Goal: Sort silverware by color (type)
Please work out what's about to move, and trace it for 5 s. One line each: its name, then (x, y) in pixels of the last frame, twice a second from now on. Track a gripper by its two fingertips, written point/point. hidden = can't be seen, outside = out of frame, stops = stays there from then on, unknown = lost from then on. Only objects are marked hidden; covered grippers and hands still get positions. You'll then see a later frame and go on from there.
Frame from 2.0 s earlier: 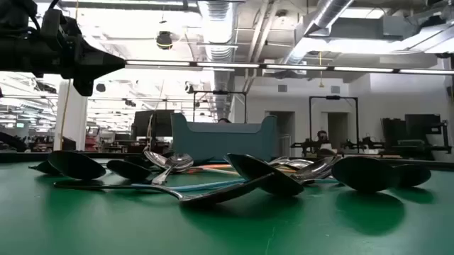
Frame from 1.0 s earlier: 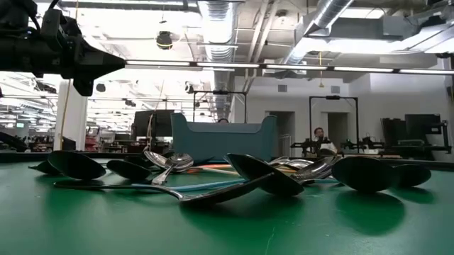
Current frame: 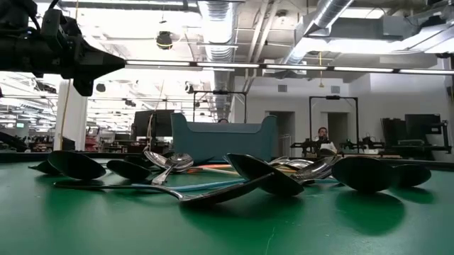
robot's left gripper: (125, 66)/(125, 64) (125, 65)/(124, 64) (126, 69)/(126, 67) (125, 71)/(126, 68) (125, 71)/(126, 68) (125, 71)/(126, 68) (125, 72)/(125, 69) (123, 43)/(122, 40) (131, 17)/(131, 14) (156, 15)/(157, 11) (159, 19)/(161, 10)
robot's right gripper: outside outside outside outside outside/(372, 2) (357, 59)/(352, 69) (348, 72)/(346, 81) (352, 34)/(350, 43) (332, 33)/(332, 41) (306, 50)/(307, 58) (273, 51)/(274, 69)

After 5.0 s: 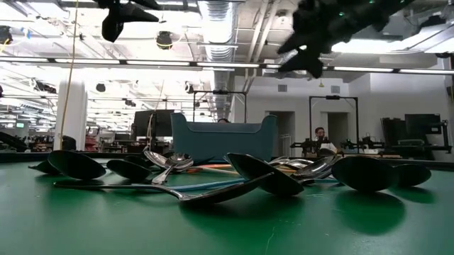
spoon with orange handle: (273, 164) (273, 164) (273, 164) (273, 164) (273, 164) (273, 164) (280, 147) (287, 129) (321, 32) hidden hidden
robot's left gripper: (159, 19)/(161, 10) (157, 10)/(158, 0) (151, 26)/(154, 18) (147, 36)/(150, 28) (147, 36)/(150, 28) (147, 36)/(150, 28) (147, 36)/(150, 28) (146, 36)/(149, 29) (147, 36)/(149, 29) (147, 36)/(149, 30) (145, 40)/(148, 34)
robot's right gripper: (273, 51)/(274, 69) (256, 79)/(262, 95) (261, 125)/(270, 130) (267, 155)/(280, 156) (261, 161)/(273, 160) (265, 170)/(277, 168) (275, 169)/(275, 169) (271, 130)/(272, 131) (299, 29)/(299, 30) outside outside

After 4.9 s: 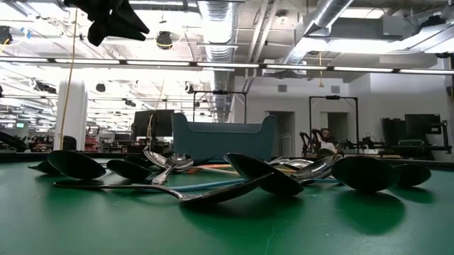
robot's left gripper: (145, 39)/(148, 34) (143, 42)/(147, 37) (144, 41)/(147, 36) (144, 41)/(147, 36) (145, 40)/(147, 33) (144, 41)/(147, 35) (142, 43)/(145, 37) (142, 43)/(145, 37) (139, 47)/(143, 41) stops
robot's right gripper: outside outside outside outside (388, 43)/(385, 58) (316, 71)/(314, 86) (261, 90)/(248, 104) (255, 130)/(240, 135) (265, 179)/(249, 173) (255, 176)/(242, 171) (263, 204)/(249, 194)

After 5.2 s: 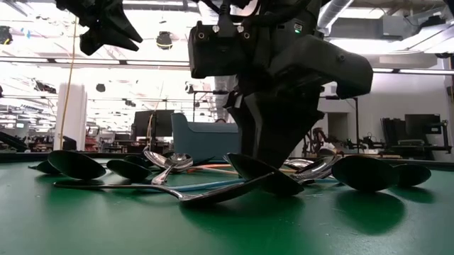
spoon with blue handle: (243, 180) (242, 169) (238, 106) (116, 55) (18, 14) hidden hidden hidden hidden hidden hidden
yellow plastic cup: hidden hidden hidden hidden hidden hidden hidden hidden (2, 87) (6, 98) (8, 108)
robot's left gripper: (138, 49)/(141, 43) (138, 49)/(141, 43) (138, 47)/(140, 39) outside outside outside outside outside outside outside outside
robot's right gripper: (264, 206)/(252, 197) (260, 198)/(259, 197) (217, 112)/(217, 112) (72, 2)/(73, 3) outside outside outside outside outside outside outside

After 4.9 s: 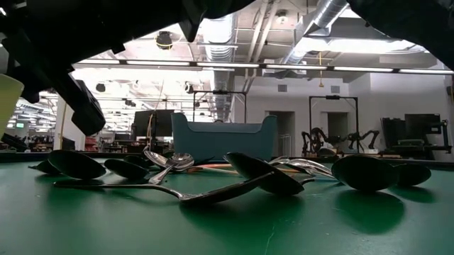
yellow plastic cup: (8, 104) (11, 122) (11, 129) stops
robot's left gripper: outside outside outside outside (110, 20)/(108, 8) (116, 65)/(111, 56) (97, 105)/(86, 101) (95, 99)/(83, 95) (84, 97)/(66, 95) (73, 131)/(42, 131) (65, 168)/(32, 170)
robot's right gripper: outside outside outside outside outside outside outside outside (320, 10)/(318, 17) (317, 13)/(315, 20) (317, 12)/(315, 19)

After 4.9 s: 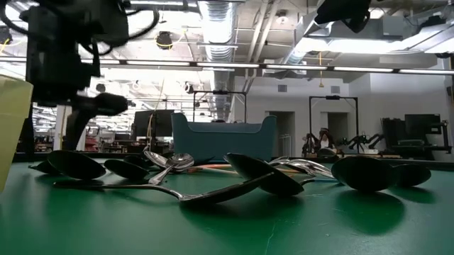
dark metal spoon: (51, 168) (53, 168) (61, 158) (123, 95) hidden hidden hidden hidden hidden hidden hidden
robot's left gripper: (68, 160)/(35, 162) (60, 172)/(39, 173) (55, 169)/(55, 169) (115, 110)/(115, 110) outside outside outside outside outside (191, 17)/(194, 10) (184, 13)/(186, 7)
robot's right gripper: (316, 12)/(315, 20) (315, 10)/(314, 17) (314, 11)/(313, 18) (309, 5)/(308, 12) outside outside outside outside outside outside (210, 60)/(211, 60)

